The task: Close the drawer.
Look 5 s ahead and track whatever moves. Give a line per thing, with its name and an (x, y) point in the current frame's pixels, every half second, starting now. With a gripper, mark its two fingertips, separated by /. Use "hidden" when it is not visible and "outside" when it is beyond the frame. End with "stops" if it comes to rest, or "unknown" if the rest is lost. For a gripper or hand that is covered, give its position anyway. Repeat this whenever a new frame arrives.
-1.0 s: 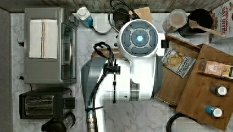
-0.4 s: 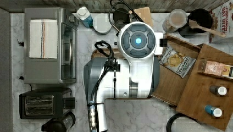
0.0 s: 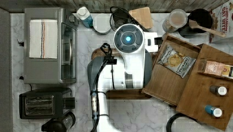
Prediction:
wooden drawer with black handle: (171, 70) (171, 70) (171, 70) (171, 70) (171, 70) (171, 70) (171, 70) (174, 71) (182, 75) (194, 80) (202, 84)
gray bag of chips: (176, 61) (176, 61) (176, 61) (176, 61) (176, 61) (176, 61) (176, 61) (179, 62) (182, 64) hidden hidden
gripper: (135, 49)/(132, 47) (133, 55)/(131, 53) (133, 57)/(130, 55) (132, 50)/(129, 48) (135, 50)/(133, 49) (138, 52)/(135, 51) (143, 56)/(140, 54) (148, 56)/(145, 55) (155, 59)/(152, 59) (172, 65)/(169, 65) (180, 70)/(178, 69)

